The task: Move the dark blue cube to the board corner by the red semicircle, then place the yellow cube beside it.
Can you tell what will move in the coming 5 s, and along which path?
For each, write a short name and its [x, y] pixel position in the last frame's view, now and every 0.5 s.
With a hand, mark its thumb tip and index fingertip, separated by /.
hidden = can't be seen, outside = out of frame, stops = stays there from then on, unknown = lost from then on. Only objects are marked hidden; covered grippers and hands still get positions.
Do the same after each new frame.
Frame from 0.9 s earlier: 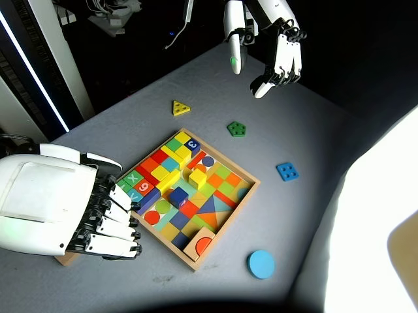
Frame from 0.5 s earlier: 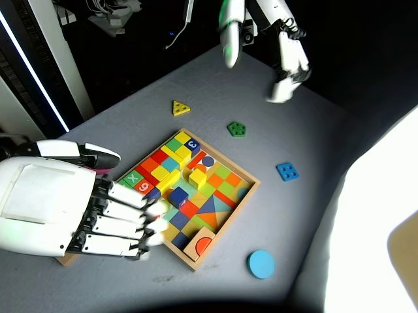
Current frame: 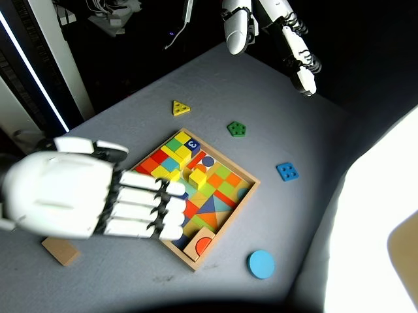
dark blue cube: [178, 197] hidden hidden hidden hidden hidden hidden [181, 240] stops
left white robot hand: [127, 154]/[184, 189] [161, 156]/[191, 193] [158, 159]/[187, 194] [156, 162]/[184, 195] [156, 171]/[183, 205] [159, 190]/[186, 227] [168, 175]/[199, 211] [179, 150]/[214, 185] [181, 140]/[211, 172] [180, 134]/[204, 164] [178, 142]/[204, 171]

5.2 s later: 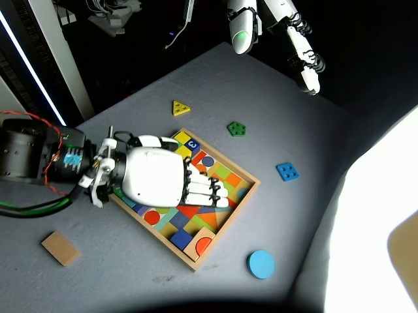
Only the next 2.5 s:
left white robot hand: [178, 145]/[205, 177] [178, 165]/[204, 198] [176, 180]/[200, 214] [173, 183]/[198, 219] [174, 174]/[201, 215] [148, 150]/[171, 195]
right white robot hand: [240, 53]/[314, 93] [239, 53]/[313, 93] [240, 53]/[313, 93] [239, 53]/[314, 93] [239, 54]/[314, 93] [239, 58]/[281, 96]

